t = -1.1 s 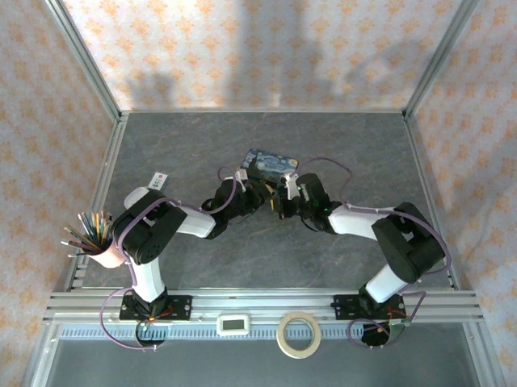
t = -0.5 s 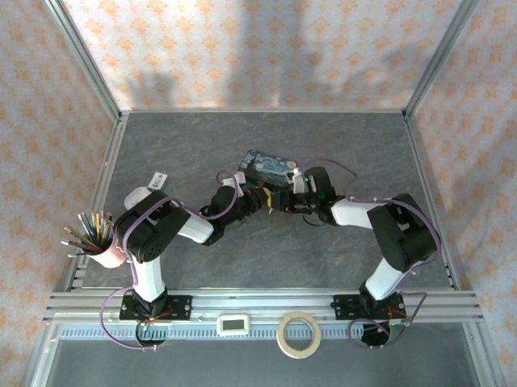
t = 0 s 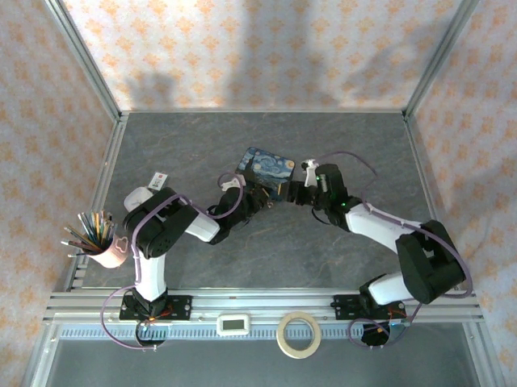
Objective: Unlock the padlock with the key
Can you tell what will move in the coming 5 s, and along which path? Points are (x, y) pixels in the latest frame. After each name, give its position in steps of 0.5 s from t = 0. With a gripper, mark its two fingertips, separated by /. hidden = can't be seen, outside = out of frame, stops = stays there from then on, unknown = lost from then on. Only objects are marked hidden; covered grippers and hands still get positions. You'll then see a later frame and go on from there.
robot's left gripper: (263, 194)/(266, 193) (238, 195)/(246, 187) (212, 185)/(219, 176) (214, 189)/(221, 179) (216, 187)/(222, 178) (228, 191)/(233, 184) (251, 185)/(254, 179) (252, 187)/(255, 182) (256, 185)/(257, 183) stops
robot's right gripper: (280, 188)/(291, 188) (264, 196)/(277, 195) (249, 200)/(263, 196) (258, 202)/(269, 196) (262, 194)/(264, 193) (264, 192)/(265, 192) (261, 195)/(262, 195) (261, 198)/(262, 197) (261, 197)/(262, 197) (260, 199)/(267, 197) (278, 165)/(296, 168)

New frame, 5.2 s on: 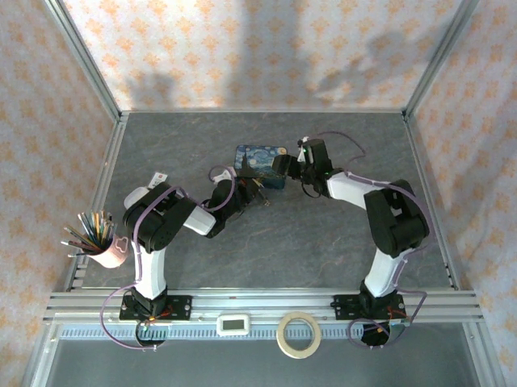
small black padlock: (258, 187) (255, 188) (249, 187) (241, 187) (234, 187) (245, 213) (256, 236) stops
silver keys on a ring: (266, 201) (264, 200) (259, 198) (252, 196) (245, 196) (250, 225) (253, 250) stops
robot's left gripper: (256, 183)/(256, 183) (253, 183)/(253, 183) (244, 181)/(244, 181) (238, 180)/(238, 180) (228, 178)/(228, 178) (250, 202)/(250, 202) (255, 225)/(261, 223) (204, 177)/(225, 168) (138, 172)/(164, 160) (142, 182)/(168, 173) (143, 184)/(170, 177)
robot's right gripper: (276, 163)/(292, 168) (276, 165)/(285, 170) (279, 169)/(285, 174) (278, 167)/(288, 175) (274, 162)/(289, 170) (302, 166)/(324, 173) (307, 165)/(330, 173) (339, 165)/(363, 175) (352, 174)/(377, 182) (357, 177)/(384, 187) (358, 176)/(384, 186)

